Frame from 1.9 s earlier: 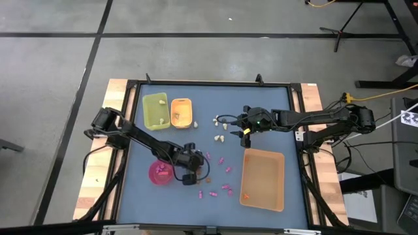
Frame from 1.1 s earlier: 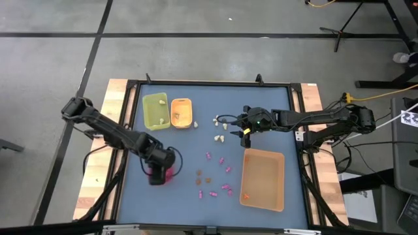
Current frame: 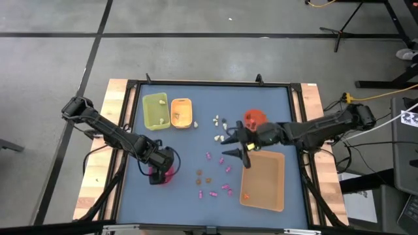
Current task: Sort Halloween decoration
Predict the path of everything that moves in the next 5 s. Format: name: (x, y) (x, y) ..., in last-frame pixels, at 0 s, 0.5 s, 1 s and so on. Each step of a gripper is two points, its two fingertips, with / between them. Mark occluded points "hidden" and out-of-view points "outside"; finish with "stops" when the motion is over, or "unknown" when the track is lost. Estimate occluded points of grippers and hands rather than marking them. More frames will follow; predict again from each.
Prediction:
pink candy-shaped decoration: (221, 161) (221, 161) hidden hidden hidden hidden hidden hidden (163, 168) stops
robot's left gripper: (164, 164)/(164, 170) (165, 163)/(165, 169) (167, 161)/(167, 167) (168, 161)/(168, 167) (168, 161)/(168, 167) (165, 164)/(165, 170) (160, 167)/(159, 173) (157, 157)/(156, 164) (157, 154)/(156, 161) (157, 154)/(156, 161) (167, 152)/(166, 159)
robot's right gripper: (222, 153)/(221, 144) (215, 165)/(216, 155) (220, 161)/(220, 153) (220, 164)/(220, 156) (222, 165)/(221, 157) (221, 163)/(221, 161) (215, 163)/(215, 161) (174, 167)/(174, 164) (165, 169)/(165, 167) (166, 172)/(165, 164) (183, 169)/(181, 159)

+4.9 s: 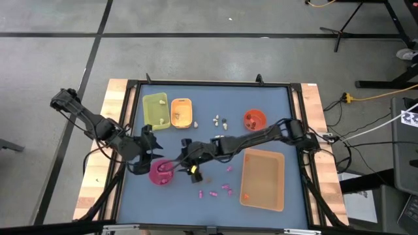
robot's left gripper: (164, 150)/(163, 157) (181, 167)/(179, 174) (198, 179)/(195, 186) (213, 175)/(211, 182) (215, 189)/(213, 196) (215, 192)/(213, 198) (217, 194)/(215, 200) (217, 195)/(216, 199) (216, 196)/(216, 198) (217, 191)/(216, 192) (202, 189)/(202, 190)
robot's right gripper: (178, 170)/(176, 160) (204, 156)/(201, 146) (225, 151)/(224, 141) (228, 153)/(226, 142) (226, 152)/(225, 141) (219, 152)/(219, 142) (212, 153)/(212, 142) stops

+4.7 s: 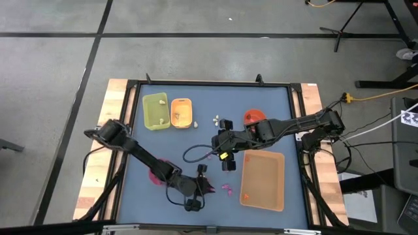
pink candy-shaped decoration: (212, 189) hidden hidden hidden (169, 172) stops
robot's left gripper: (215, 190)/(215, 191) (188, 187)/(188, 188) (162, 178)/(162, 179) (163, 176)/(163, 178) stops
robot's right gripper: (213, 153)/(213, 142) (215, 153)/(214, 142) (217, 153)/(216, 142) (216, 147)/(215, 136) (220, 139)/(221, 129) (221, 132)/(225, 125) (221, 135)/(226, 129) (218, 139)/(223, 133) (219, 141)/(224, 135) stops

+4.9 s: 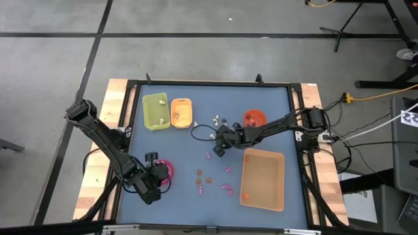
small white ghost decoration: hidden hidden hidden (174, 108) (169, 108) (163, 109) (160, 117) (159, 121) stops
robot's right gripper: (219, 139)/(222, 137) (214, 141)/(216, 139) (191, 134)/(193, 130) (176, 111)/(178, 108) (160, 109)/(162, 106) (161, 109)/(164, 105) (160, 110)/(164, 105) (159, 119)/(161, 111) (182, 128)/(183, 119) (206, 147)/(207, 139) (209, 137)/(212, 130)

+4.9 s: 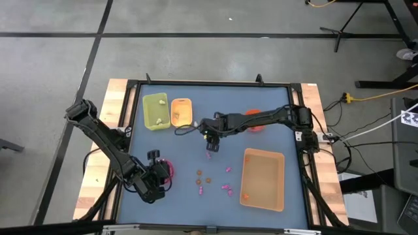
small white ghost decoration: hidden hidden hidden hidden hidden (186, 128) (179, 109) (171, 102) (159, 104) (160, 109) (160, 118)
robot's right gripper: (209, 138)/(211, 130) (213, 139)/(215, 132) (210, 139)/(212, 132) (212, 137)/(212, 134) (207, 140)/(208, 137) (181, 132)/(182, 128) (178, 108)/(179, 105) (167, 100)/(168, 97) (158, 106)/(160, 103) (159, 108)/(161, 104) (159, 112)/(162, 106)

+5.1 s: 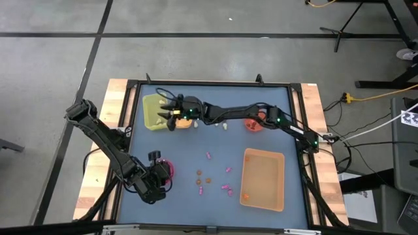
robot's left gripper: (170, 172)/(171, 178) (176, 169)/(177, 175) (185, 144)/(186, 150) (171, 132)/(172, 137) (171, 136)/(172, 141) stops
robot's right gripper: (158, 113)/(161, 107) (182, 115)/(183, 108) (210, 116)/(211, 109) (213, 124)/(215, 117) (210, 120)/(214, 116) (212, 123)/(217, 119) (214, 125)/(220, 121) (214, 126)/(220, 123) (216, 126)/(218, 125) (214, 126)/(215, 124) (188, 111)/(189, 109)

